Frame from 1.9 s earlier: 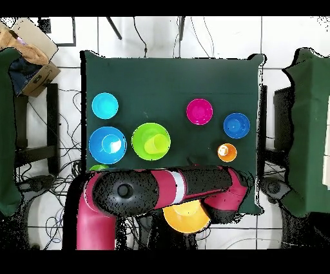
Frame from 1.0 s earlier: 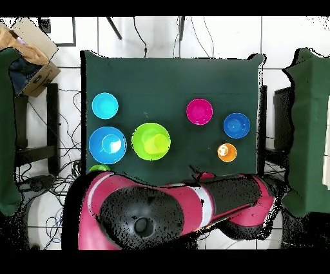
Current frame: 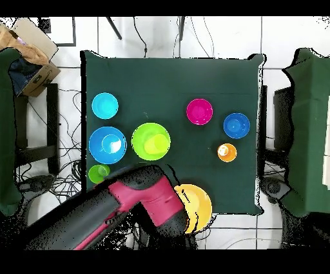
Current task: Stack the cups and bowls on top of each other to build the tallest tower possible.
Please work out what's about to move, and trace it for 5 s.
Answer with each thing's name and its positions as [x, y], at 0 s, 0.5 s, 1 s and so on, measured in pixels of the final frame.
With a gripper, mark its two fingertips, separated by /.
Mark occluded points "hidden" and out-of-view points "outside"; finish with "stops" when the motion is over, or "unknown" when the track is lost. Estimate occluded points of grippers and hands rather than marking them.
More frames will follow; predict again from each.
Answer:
gripper: [136, 184]/[135, 174] [124, 203]/[127, 191] [106, 228]/[113, 214] [133, 210]/[142, 199] [164, 178]/[170, 167] [181, 170]/[185, 159] [189, 164]/[192, 154] [186, 166]/[188, 156] [183, 169]/[183, 158] [184, 174]/[186, 163] [182, 176]/[184, 165]

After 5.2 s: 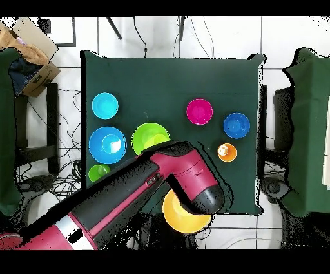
gripper: [182, 176]/[185, 166] [182, 176]/[185, 165] [184, 168]/[188, 158] [185, 158]/[190, 148] [180, 151]/[186, 141] [186, 142]/[188, 132] [186, 139]/[186, 130] [186, 120]/[186, 112] [184, 125]/[180, 118] [161, 150]/[163, 139] [147, 152]/[152, 141]

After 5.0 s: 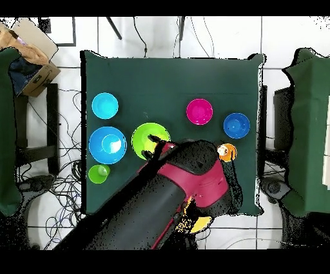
gripper: [147, 152]/[152, 141] [140, 178]/[142, 166] [128, 210]/[131, 199] [145, 207]/[150, 196] [162, 203]/[168, 193] [161, 204]/[167, 194] [164, 202]/[170, 192] [166, 196]/[172, 186] [167, 193]/[172, 183] [167, 184]/[172, 175] [172, 160]/[177, 151]

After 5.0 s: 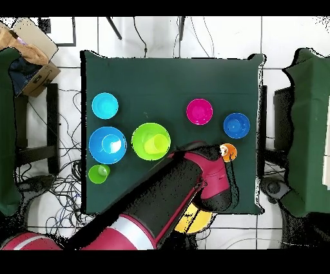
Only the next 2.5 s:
gripper: [172, 160]/[177, 151] [172, 150]/[177, 141] [170, 152]/[173, 143] [174, 156]/[177, 147] [183, 157]/[186, 147] [187, 157]/[191, 148]

